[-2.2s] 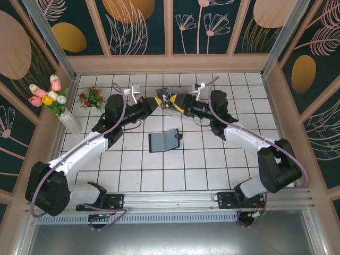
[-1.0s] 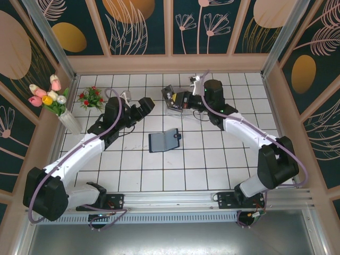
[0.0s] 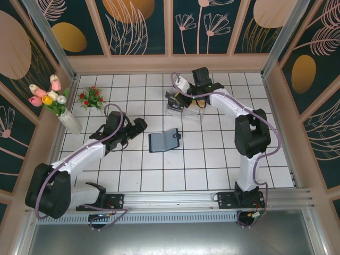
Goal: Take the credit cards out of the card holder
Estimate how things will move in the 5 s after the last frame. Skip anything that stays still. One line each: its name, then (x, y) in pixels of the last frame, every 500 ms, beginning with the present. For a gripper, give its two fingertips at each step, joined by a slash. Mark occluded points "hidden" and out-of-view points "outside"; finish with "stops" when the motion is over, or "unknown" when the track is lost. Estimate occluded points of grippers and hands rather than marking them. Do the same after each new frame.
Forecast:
black VIP card: (173, 98) (175, 103) stops
robot's left gripper: (132, 134)/(145, 124) (135, 138)/(147, 128) (137, 137)/(149, 127) (137, 137)/(150, 127) (138, 136)/(150, 127) (147, 135)/(158, 129) (153, 137)/(158, 134) (155, 138)/(158, 137) stops
robot's right gripper: (175, 95)/(176, 94) (178, 100)/(178, 100) (179, 101)/(179, 100) (178, 103)/(178, 100) (177, 94)/(179, 91) (172, 110)/(176, 107) (174, 133)/(175, 133) (175, 140)/(176, 141) (175, 137)/(178, 138) (173, 139)/(174, 139) (164, 136)/(164, 136)

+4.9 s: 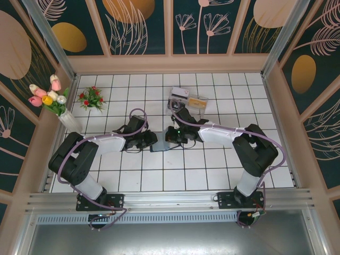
robot's left gripper: (155, 140)/(157, 139) (155, 140)/(157, 139) (153, 138)/(157, 136) (152, 140)/(154, 138) (153, 142)/(157, 140) (154, 142)/(157, 140) (158, 140)/(161, 138) (163, 139)/(166, 138) (166, 141)/(168, 140) stops
robot's right gripper: (165, 137)/(166, 137) (168, 136)/(170, 136) (172, 127)/(177, 127) (161, 130)/(164, 130) (161, 134)/(165, 134) (161, 137)/(165, 138) (163, 139)/(167, 140) (165, 135)/(170, 137) (166, 131)/(171, 134) stops

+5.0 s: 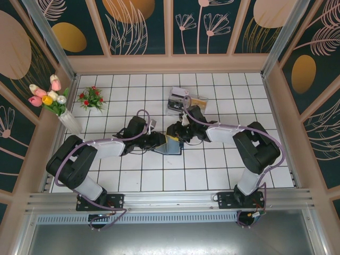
robot's right gripper: (166, 132)/(170, 134) (168, 134)/(172, 135) (169, 132)/(172, 133) (172, 127)/(176, 129) (170, 132)/(173, 133) (172, 135)/(174, 136) (174, 137)/(175, 138) stops

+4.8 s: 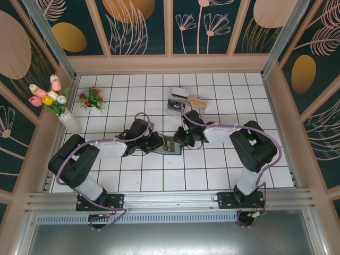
black VIP card: (168, 143) (161, 142) (158, 136) (163, 123) (167, 109) (170, 107) (174, 103) (173, 94) (173, 99) (175, 102) (176, 104)
robot's left gripper: (165, 143)/(165, 142) (159, 143)/(159, 143) (154, 136)/(154, 136) (160, 118)/(160, 118) (162, 107)/(162, 107) (159, 109)/(161, 105) (137, 115)/(149, 107) (129, 122)/(142, 113) (131, 125)/(144, 117) (132, 127)/(146, 120) (132, 128)/(146, 120)
robot's right gripper: (173, 138)/(175, 139) (173, 138)/(175, 139) (170, 125)/(175, 126) (173, 112)/(177, 116) (172, 103)/(173, 106) (170, 104)/(170, 104) (177, 98)/(177, 98) (174, 87)/(174, 87) (172, 95)/(173, 95) (175, 99)/(175, 99) (176, 101)/(176, 100)

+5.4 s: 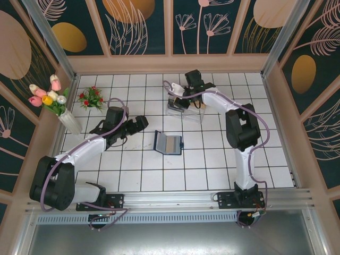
robot's left gripper: (132, 128)/(146, 121) (135, 129)/(147, 124) (146, 139)/(159, 136) (160, 139)/(165, 138) (159, 139)/(160, 138) (154, 141)/(154, 140) stops
robot's right gripper: (174, 100)/(175, 97) (182, 89)/(185, 87) (197, 114)/(205, 116) (189, 122)/(197, 126) (174, 131)/(181, 134) (159, 135)/(164, 137) (166, 139)/(171, 141) (169, 139)/(174, 141) (168, 139)/(173, 141) (164, 137)/(168, 139) (168, 136)/(173, 137)

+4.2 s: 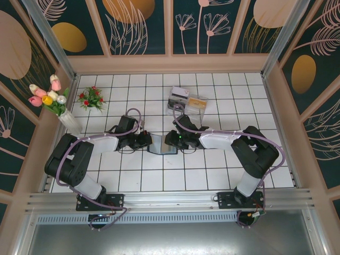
robot's left gripper: (153, 141)/(153, 141) (153, 141)/(153, 141) (153, 141)/(153, 141) (153, 141)/(153, 141) (153, 141)/(153, 141) (153, 141)/(153, 141) (153, 141)/(153, 141) (153, 141)/(153, 141) (148, 141)/(151, 139) (141, 133)/(143, 132) (157, 128)/(158, 128)
robot's right gripper: (165, 139)/(170, 140) (166, 135)/(170, 136) (169, 138)/(173, 140) (169, 140)/(172, 141) (169, 140)/(173, 141) (168, 141)/(172, 142) (165, 141)/(169, 142) (158, 139)/(163, 140) (152, 136)/(156, 138) (152, 139)/(155, 140) (161, 129)/(164, 130)

